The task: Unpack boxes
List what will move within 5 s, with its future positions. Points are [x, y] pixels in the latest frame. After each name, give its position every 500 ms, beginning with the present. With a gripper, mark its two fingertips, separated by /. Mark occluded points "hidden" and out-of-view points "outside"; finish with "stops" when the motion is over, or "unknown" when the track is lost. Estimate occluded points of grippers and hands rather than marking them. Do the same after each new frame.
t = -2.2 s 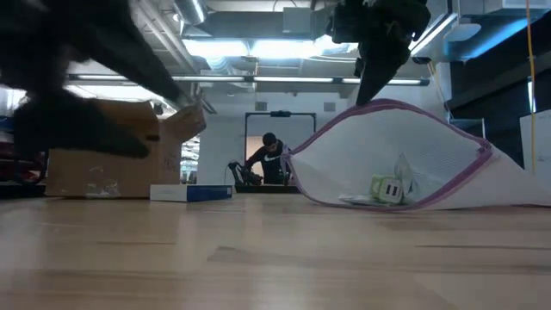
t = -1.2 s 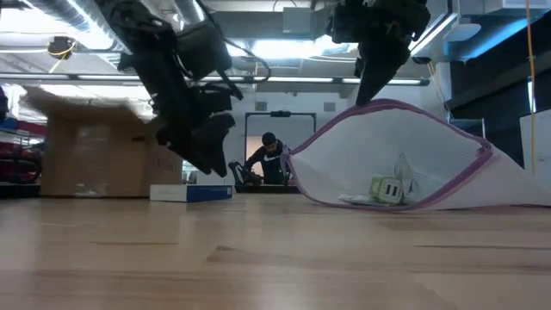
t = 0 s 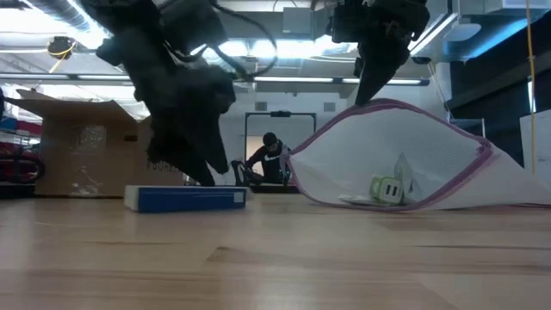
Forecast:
blue and white flat box: [188, 198] [155, 201] [129, 203] [129, 203] [129, 203] [129, 203] [133, 202] [136, 202] [145, 203] [146, 203] [167, 192]
robot's left gripper: [208, 190]/[221, 178] [187, 121]/[186, 87] [132, 130]/[108, 65] [163, 103]/[126, 16] [155, 141]/[117, 98] [164, 170]/[115, 162] [171, 189]/[127, 191] [171, 194]/[124, 206] [177, 192]/[135, 209] [166, 209]/[122, 223] [165, 209]/[138, 212]

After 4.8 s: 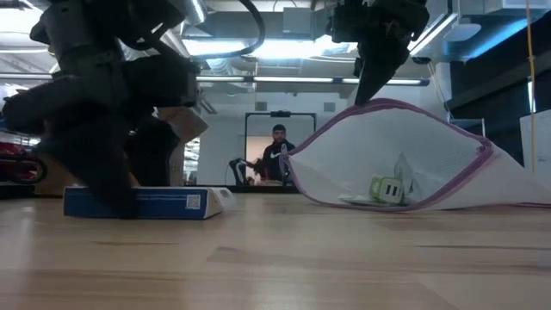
blue and white flat box: [145, 203] [201, 175] [257, 148] [301, 144] [318, 159] [322, 153] [322, 152] [327, 148] [334, 153] [343, 192] [346, 190]
robot's left gripper: [165, 210]/[128, 218] [204, 169]/[192, 151] [275, 129]/[287, 98] [292, 173]/[314, 144] [308, 181]/[337, 152] [317, 168]/[345, 138] [316, 168]/[344, 139] [311, 175]/[338, 148] [325, 162]/[347, 137] [322, 164]/[348, 136] [307, 171]/[333, 145]

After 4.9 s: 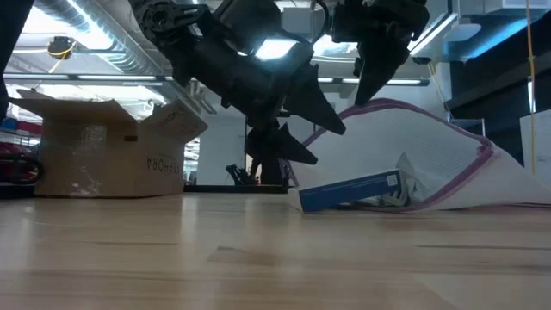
blue and white flat box: [346, 190] [346, 190] [346, 190] [346, 190] [353, 191] [363, 192] [368, 192] [368, 192] [364, 191] [357, 189] [349, 187]
green and white USB charger: [392, 192] [392, 192] [392, 192] [392, 192] [396, 192] [403, 193] [407, 193] [409, 194] stops
clear plastic packet: [415, 179] [415, 179] [415, 179] [415, 179] [417, 179] [421, 178] [424, 178] stops
robot's left gripper: [317, 160]/[343, 131] [310, 166]/[336, 141] [289, 173]/[314, 160] [266, 185]/[274, 187] [275, 188]/[281, 191] [295, 195]/[302, 197] [313, 178]/[324, 175] [299, 157]/[314, 150] [295, 190]/[291, 182] [338, 187]/[339, 186] [324, 182]/[326, 182]

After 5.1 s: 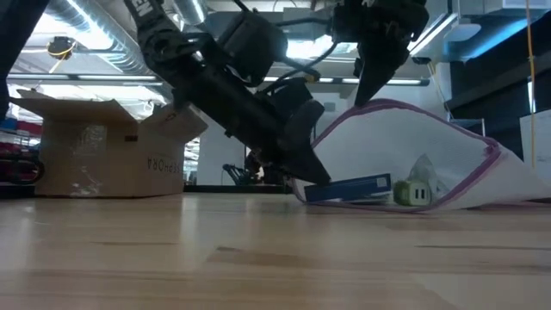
white mesh pouch with purple trim: [413, 161] [413, 169] [413, 177] stops
robot's left gripper: [328, 180]/[329, 180] [327, 185]/[328, 185] [327, 193]/[329, 193] [332, 188]/[334, 187] [343, 174]/[344, 173] [237, 187]/[238, 185] [224, 178]/[222, 177] [186, 208]/[184, 207] [191, 205]/[189, 204] [198, 199]/[195, 198] [198, 199]/[196, 198]
robot's right gripper: [358, 105]/[357, 106] [358, 105]/[357, 106] [357, 105]/[357, 106] [355, 104]/[355, 105] [348, 101]/[348, 102] [340, 97]/[340, 98] [322, 83]/[322, 84] [328, 90]/[339, 111] [379, 160]/[377, 148] [411, 195]/[401, 173] [423, 206]/[414, 181]

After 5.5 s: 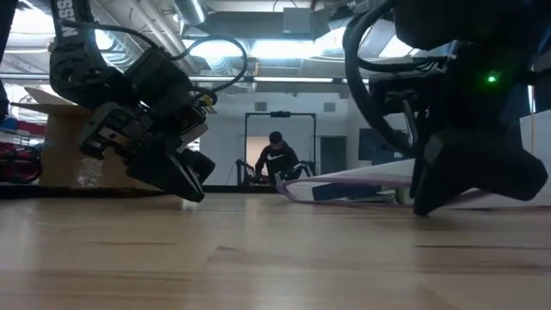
blue and white flat box: [351, 187] [349, 185] [347, 177] [340, 164] [329, 144] [337, 138] [346, 145] [330, 144] [310, 138] [303, 134] [302, 134]
white mesh pouch with purple trim: [413, 183] [424, 176] [419, 153] [410, 135] [393, 125] [360, 123] [341, 127] [315, 134] [284, 139] [275, 143] [273, 143]
green and white USB charger: [412, 194] [407, 190] [386, 180] [368, 163] [350, 140] [330, 146] [317, 166] [298, 171] [285, 176] [282, 180] [281, 180]
clear plastic packet: hidden hidden [418, 173] [409, 161] [385, 143] [350, 149] [327, 160] [297, 163] [262, 170] [253, 178] [251, 178]
coiled orange cable: hidden hidden [482, 178] [469, 169] [432, 150] hidden hidden hidden hidden hidden hidden
robot's left gripper: [198, 199]/[196, 198] [202, 200]/[200, 200] [231, 178]/[229, 178] [257, 160]/[257, 160] [254, 103]/[253, 103] [265, 62]/[265, 61] [259, 52]/[259, 51] [200, 25]/[194, 14] [234, 52]/[227, 18] [269, 67]/[280, 37] [243, 68]/[261, 76]
robot's right gripper: [418, 216]/[415, 202] [407, 177]/[407, 177] [382, 111]/[382, 111] [352, 63]/[352, 63] [345, 40]/[345, 40] [329, 16]/[329, 16] [322, 23]/[322, 23] [281, 37]/[281, 37] [259, 67]/[259, 67] [248, 67]/[248, 67] [242, 62]/[242, 62]

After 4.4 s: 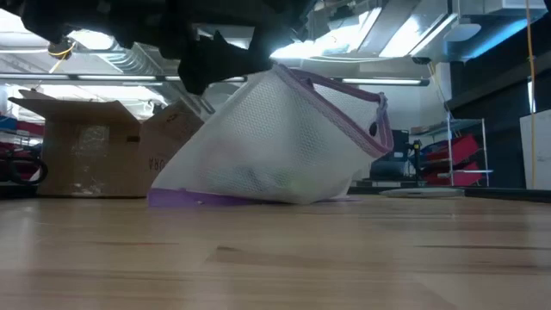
blue and white flat box: [303, 134] [303, 134] [298, 134] [298, 134] [300, 136] [303, 137] [314, 135] [314, 135] [314, 140] [315, 145] [316, 150]
white mesh pouch with purple trim: [275, 143] [275, 143] [269, 143] [266, 144] [266, 143] [268, 142] [274, 129] [273, 128] [271, 129] [269, 130] [267, 131]
green and white USB charger: [282, 180] [282, 180] [277, 180] [273, 181] [273, 181] [273, 181] [272, 164] [271, 160] [271, 161] stops
clear plastic packet: [253, 177] [252, 178] [246, 178] [244, 178] [244, 177] [244, 177] [244, 157] stops
robot's left gripper: [273, 62]/[279, 22] [243, 60]/[262, 63] [243, 83]/[261, 96] [240, 101]/[255, 111] [245, 109]/[246, 109] [245, 108]/[245, 108] [242, 81]/[242, 81] [240, 74]/[240, 74] [241, 75]/[241, 75] stops
robot's right gripper: [249, 67]/[249, 67] [246, 65]/[246, 65] [236, 58]/[236, 58] [236, 58]/[236, 58] [239, 59]/[239, 59] [297, 25]/[295, 28] [391, 36]/[385, 44] [428, 132]/[414, 128] [411, 150]/[399, 141] [390, 155]/[379, 147] [369, 136]/[368, 136]

